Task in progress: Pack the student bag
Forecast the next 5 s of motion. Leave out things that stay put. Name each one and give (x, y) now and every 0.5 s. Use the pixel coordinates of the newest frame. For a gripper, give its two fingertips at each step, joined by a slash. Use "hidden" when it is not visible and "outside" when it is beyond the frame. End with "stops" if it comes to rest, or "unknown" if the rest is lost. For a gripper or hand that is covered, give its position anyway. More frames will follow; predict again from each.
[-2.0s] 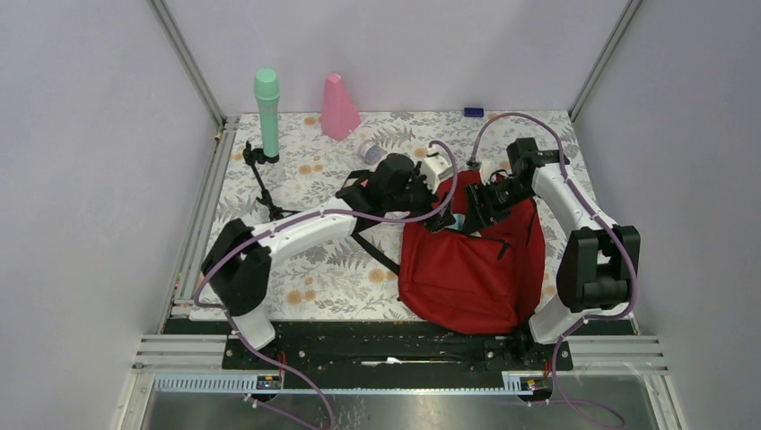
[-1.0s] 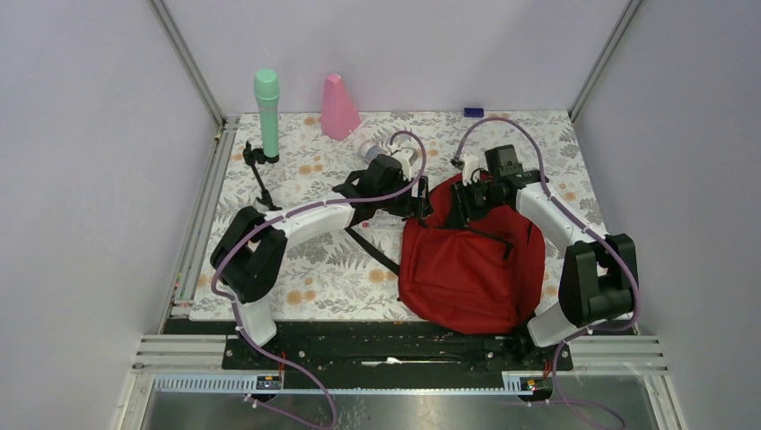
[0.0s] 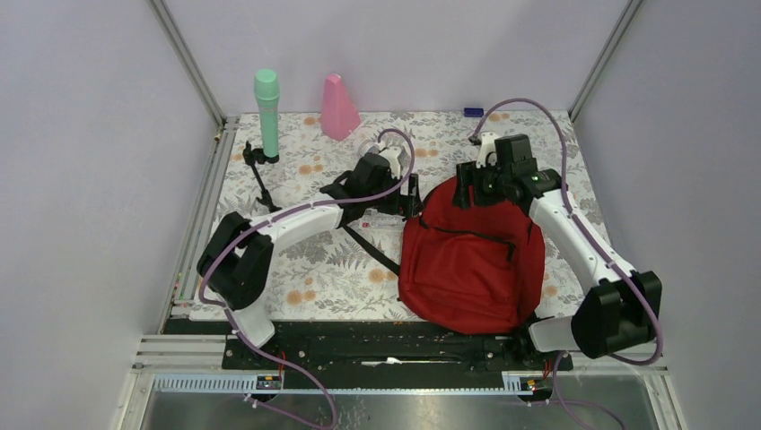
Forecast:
pink-capped pencil tube: hidden hidden (386, 179) (386, 179) (384, 177) (390, 165) (426, 184) (439, 201) (455, 205) (479, 208) (487, 216)
robot's left gripper: (395, 202)/(421, 207) (362, 171)/(389, 181) (358, 178)/(381, 188) (367, 180)/(384, 187) (372, 184)/(382, 188) (378, 173)/(389, 175) (425, 208)/(433, 210) (439, 211)/(446, 213) (435, 211)/(453, 219) (427, 217)/(449, 231) (429, 220)/(448, 231)
robot's right gripper: (452, 202)/(473, 197) (465, 187)/(491, 182) (466, 192)/(492, 188) (466, 193)/(490, 189) (468, 190)/(494, 188) (460, 183)/(486, 182) (437, 178)/(454, 183) (439, 177)/(449, 181) (444, 182)/(455, 185) (482, 180)/(498, 182) (475, 199)/(491, 197)

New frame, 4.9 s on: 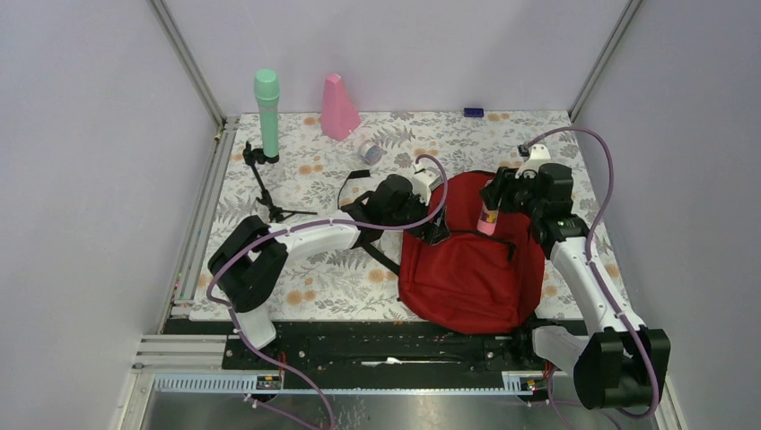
pink-capped pencil tube: (489, 214) (483, 220) (484, 230) (488, 232) (493, 233) (495, 234) (496, 234) (488, 231) hidden hidden hidden
robot's left gripper: (429, 220)/(449, 234) (425, 227)/(441, 234) (430, 227)/(448, 238) (452, 227)/(465, 250) (461, 225)/(476, 255) (467, 223)/(481, 254) (470, 239)/(475, 249) (474, 242)/(474, 243) (471, 237)/(471, 237) stops
robot's right gripper: (480, 191)/(497, 190) (470, 206)/(484, 205) (470, 219)/(487, 217) (480, 217)/(498, 216) (483, 216)/(501, 215) (482, 217)/(500, 216) (482, 215)/(500, 214) (474, 213)/(491, 212) (467, 229)/(483, 226) (465, 223)/(486, 222) (468, 215)/(473, 215)

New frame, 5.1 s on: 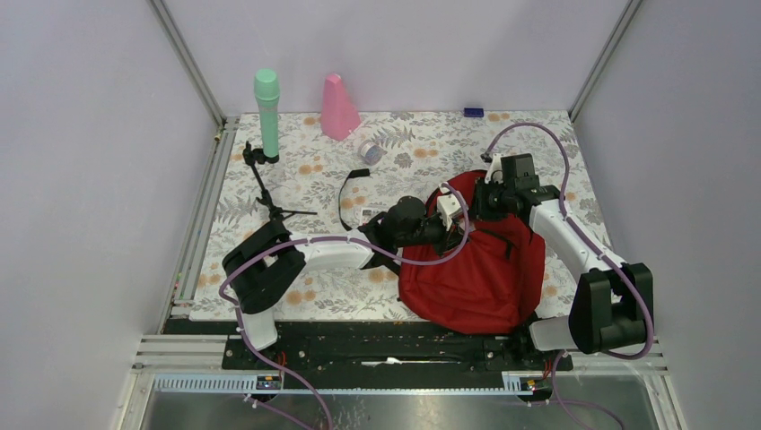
clear ruler set packet: (383, 217) hidden hidden hidden (383, 217) (383, 217) (383, 217) (383, 217) (379, 208) (375, 210) (376, 243)
robot's left gripper: (470, 237)/(470, 238) (468, 243)/(468, 244) (460, 228)/(473, 249) (428, 196)/(452, 218) (362, 203)/(385, 205) (347, 215)/(360, 214) (351, 215)/(359, 214) (357, 216)/(360, 215) (360, 208)/(360, 208) (370, 170)/(370, 170) (378, 210)/(378, 210)
robot's right gripper: (466, 217)/(470, 217) (453, 238)/(457, 239) (454, 219)/(469, 219) (474, 196)/(498, 198) (474, 191)/(497, 196) (474, 190)/(495, 195) (474, 191)/(495, 196) (474, 191)/(494, 196) (471, 195)/(494, 199) (462, 194)/(486, 189) (447, 206)/(455, 186)

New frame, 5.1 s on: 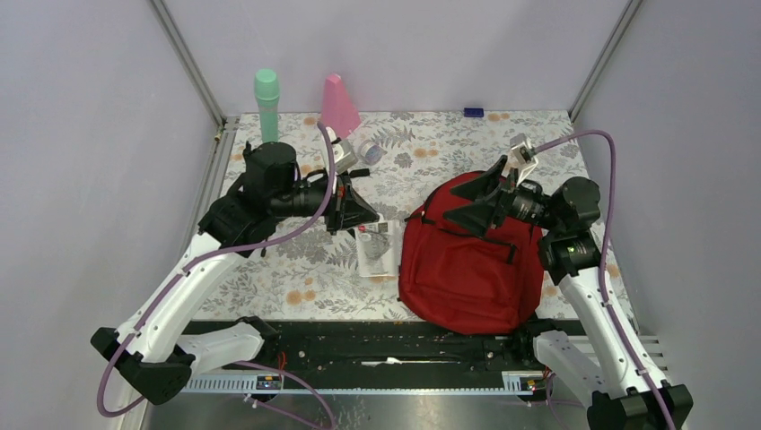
clear ruler set packet: (376, 248) (379, 247) (386, 255) (390, 252) (403, 237) (433, 220) (467, 202) (500, 184) (504, 184) (505, 181) (501, 193)
robot's left gripper: (380, 215)/(380, 215) (386, 227)/(386, 227) (392, 232)/(392, 232) (394, 225)/(394, 225) (387, 205)/(399, 235) (395, 195)/(417, 218) (397, 208)/(426, 214) (387, 263)/(415, 262) (393, 285)/(413, 282) (410, 250)/(410, 250) (396, 201)/(396, 201)
robot's right gripper: (443, 212)/(450, 190) (422, 234)/(424, 208) (405, 257)/(405, 231) (391, 262)/(390, 246) (395, 244)/(395, 244) (467, 190)/(467, 190) (493, 192)/(493, 192) (504, 184)/(504, 184) (502, 185)/(502, 185) (505, 183)/(505, 183) (499, 196)/(499, 196)

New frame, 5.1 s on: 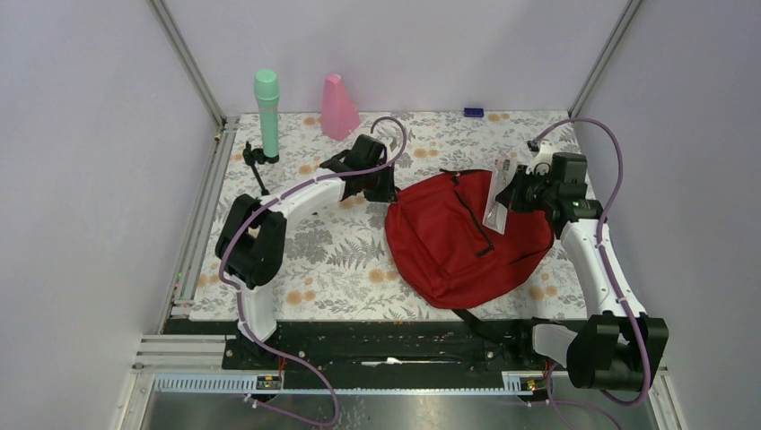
red backpack: (467, 238) (460, 234) (459, 234) (459, 235) (459, 236) (458, 236) (458, 236) (454, 238) (449, 241) (442, 241) (436, 241)
clear ruler set packet: (501, 195) (480, 208) (484, 205) (504, 191) (493, 202) (475, 214) (468, 225) (456, 228) (450, 230) (450, 225) (451, 220)
robot's left gripper: (395, 199)/(395, 199) (396, 184)/(396, 184) (394, 161)/(422, 168) (432, 203)/(465, 211) (437, 219)/(446, 221) (430, 223)/(439, 227) (428, 213)/(446, 224) (432, 221)/(433, 221) (429, 217)/(429, 217) stops
robot's right gripper: (498, 197)/(498, 197) (476, 211)/(476, 211) (476, 211)/(476, 211) (503, 193)/(503, 193) (490, 205)/(490, 205) (474, 214)/(474, 214) (464, 227)/(464, 227) (448, 229)/(448, 229) (445, 233)/(445, 233) (440, 226)/(440, 226) (441, 221)/(441, 221)

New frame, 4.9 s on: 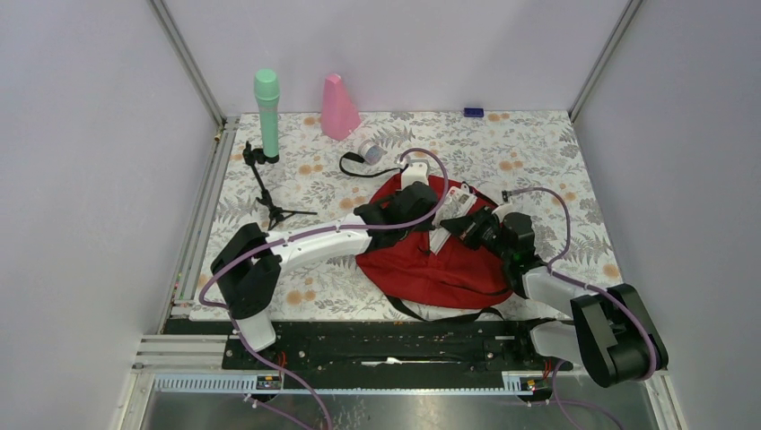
clear ruler set packet: (451, 220) (451, 220) (452, 223) (450, 226) (449, 228) (451, 231) (447, 231) (438, 229) (430, 227) hidden hidden
robot's right gripper: (442, 222)/(442, 222) (436, 225)/(436, 225) (431, 226)/(443, 230) (470, 220)/(491, 227) (457, 211)/(465, 214) (455, 227)/(455, 227) (457, 220)/(457, 220) (438, 228)/(438, 228) (421, 226)/(421, 226) (414, 223)/(414, 223) (418, 221)/(429, 225)

